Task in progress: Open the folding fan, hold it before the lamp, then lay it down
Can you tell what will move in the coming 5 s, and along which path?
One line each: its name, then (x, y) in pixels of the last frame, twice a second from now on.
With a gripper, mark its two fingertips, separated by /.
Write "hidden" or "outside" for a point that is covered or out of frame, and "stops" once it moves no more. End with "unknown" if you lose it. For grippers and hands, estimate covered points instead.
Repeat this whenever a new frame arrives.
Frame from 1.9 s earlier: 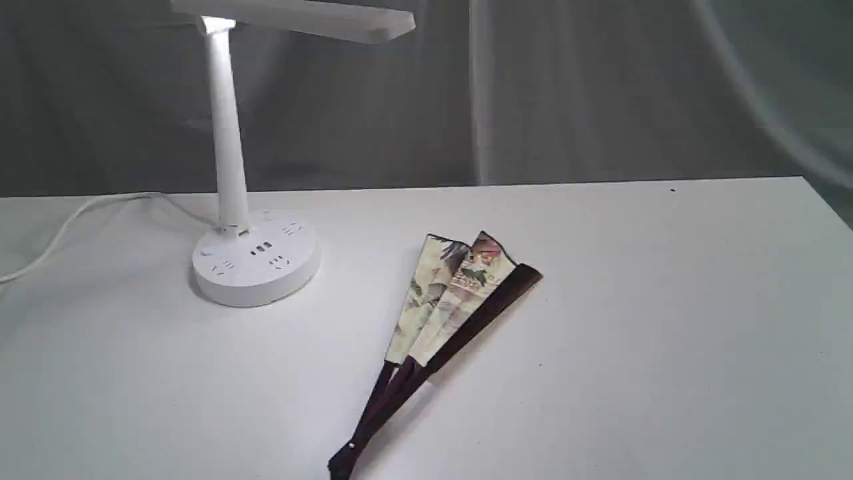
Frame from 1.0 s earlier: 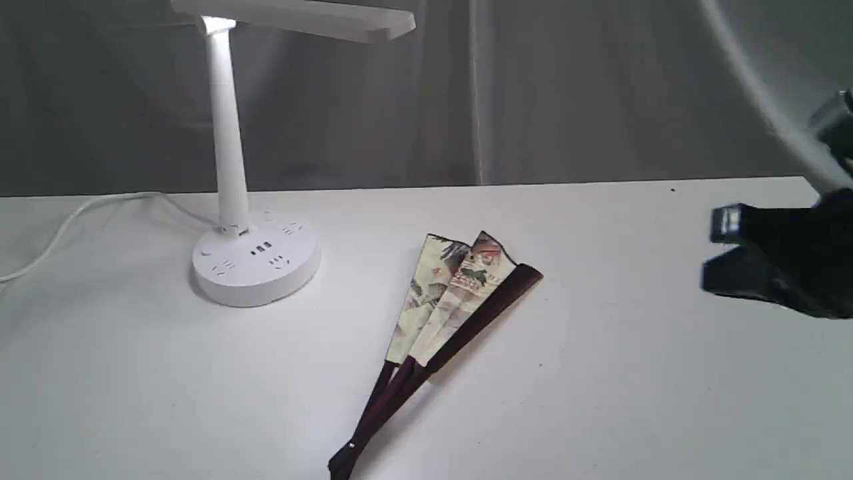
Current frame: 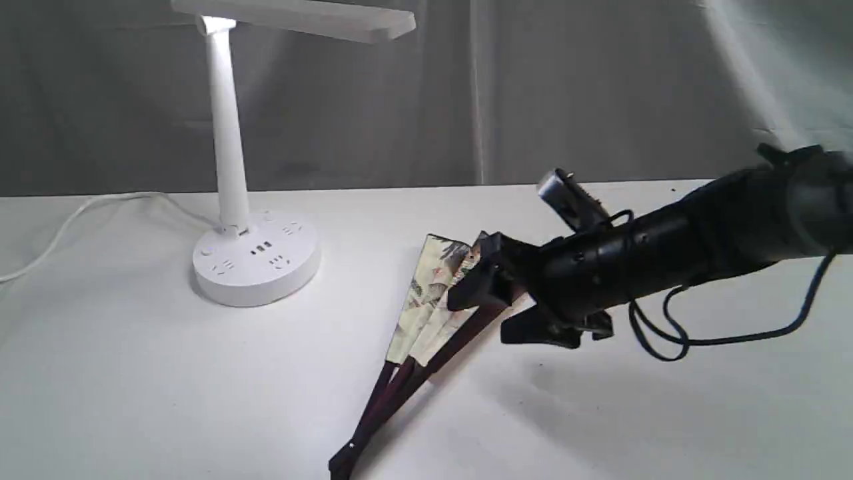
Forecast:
painted folding fan: (439, 321) (439, 321) (436, 323) (436, 312) (409, 315) (401, 289) (397, 266) (395, 268) (395, 269) (395, 263) (397, 255)
robot's left gripper: outside outside outside outside outside outside (41, 323)/(94, 280) (183, 303)/(184, 303) (250, 407)/(250, 407) (213, 434)/(213, 434) (229, 312)/(229, 312)
robot's right gripper: (454, 300)/(503, 331) (394, 348)/(440, 390) (398, 331)/(434, 375) (431, 331)/(436, 338) (400, 338)/(404, 343) (411, 306)/(413, 310) (410, 296)/(413, 301) (413, 298)/(416, 302) (413, 298)/(416, 303) (413, 297)/(416, 302) (410, 280)/(412, 285)

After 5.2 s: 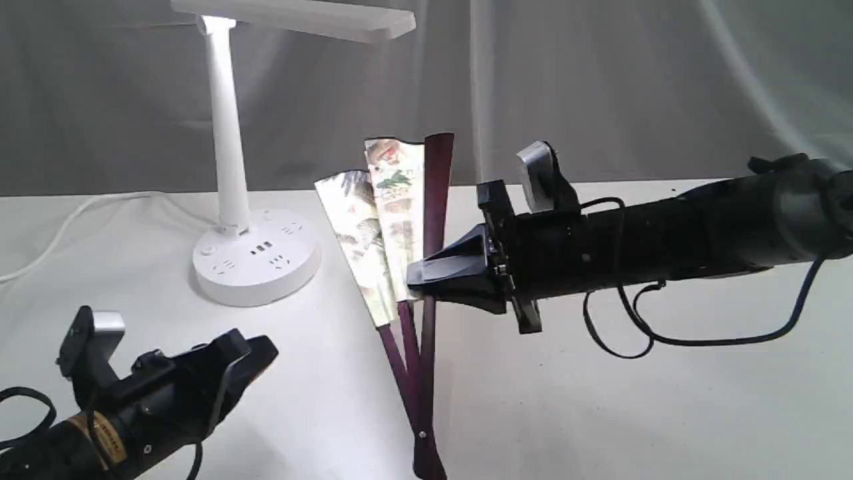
painted folding fan: (397, 252) (395, 259) (395, 257) (396, 255) (397, 256) (392, 270) (382, 286) (375, 295) (376, 303) (386, 305) (407, 309)
robot's left gripper: (274, 346)/(274, 346) (319, 276)/(321, 269) (357, 269)/(365, 229) (365, 255)/(371, 231) (360, 233)/(361, 230) (358, 251)/(367, 211) (352, 246)/(358, 226) (358, 222)/(358, 220) (365, 237)/(366, 236) (369, 247)/(370, 245) (373, 259)/(373, 258)
robot's right gripper: (410, 279)/(412, 284) (411, 288)/(414, 293) (411, 289)/(414, 293) (411, 289)/(414, 293) (413, 293)/(415, 298) (417, 312)/(419, 316) (383, 348)/(386, 351) (376, 345)/(380, 349) (356, 298)/(382, 334) (377, 225)/(399, 279) (401, 223)/(417, 256)

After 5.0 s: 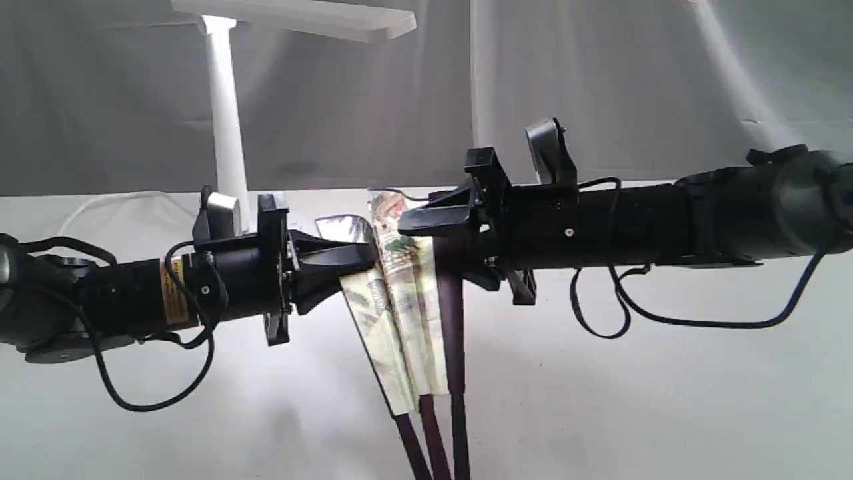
painted folding fan: (407, 309) (412, 317) (436, 293) (446, 274) (462, 259) (480, 244) (484, 231) (469, 221) (443, 224) (436, 226) (430, 228)
robot's left gripper: (373, 259)/(373, 258) (378, 276)/(378, 274) (343, 269)/(343, 268) (295, 266)/(295, 265) (290, 267)/(290, 265) (290, 264)/(290, 263) (290, 265)/(290, 263) (269, 244)/(269, 242) (217, 276)/(217, 274) (200, 300)/(200, 298) (200, 310)/(200, 308)
robot's right gripper: (401, 223)/(417, 256) (414, 255)/(416, 258) (504, 211)/(505, 214) (569, 191)/(570, 194) (628, 179)/(629, 183) (690, 174)/(691, 178) stops

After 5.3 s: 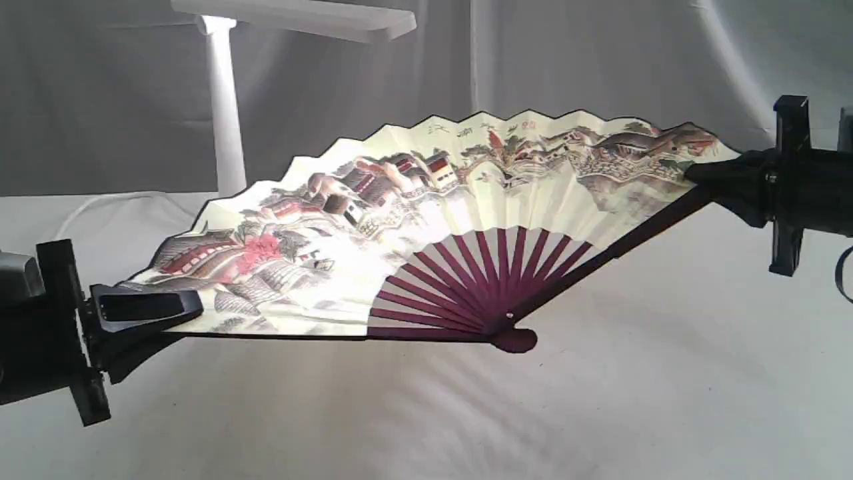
painted folding fan: (426, 229) (431, 240) (436, 253) (451, 305) (473, 320) (490, 327) (504, 333) stops
robot's left gripper: (200, 310)/(200, 308) (202, 317)/(202, 315) (210, 331)/(210, 329) (223, 378)/(223, 377) (220, 402)/(221, 372) (217, 410)/(218, 350) (200, 374)/(207, 328) (122, 262)/(122, 262) outside outside outside
robot's right gripper: (692, 174)/(693, 178) (702, 192)/(702, 196) (705, 208)/(705, 212) (692, 269)/(693, 273) (721, 278)/(730, 298) (700, 249)/(733, 325) (742, 270)/(817, 312) (839, 197)/(839, 197) outside outside outside

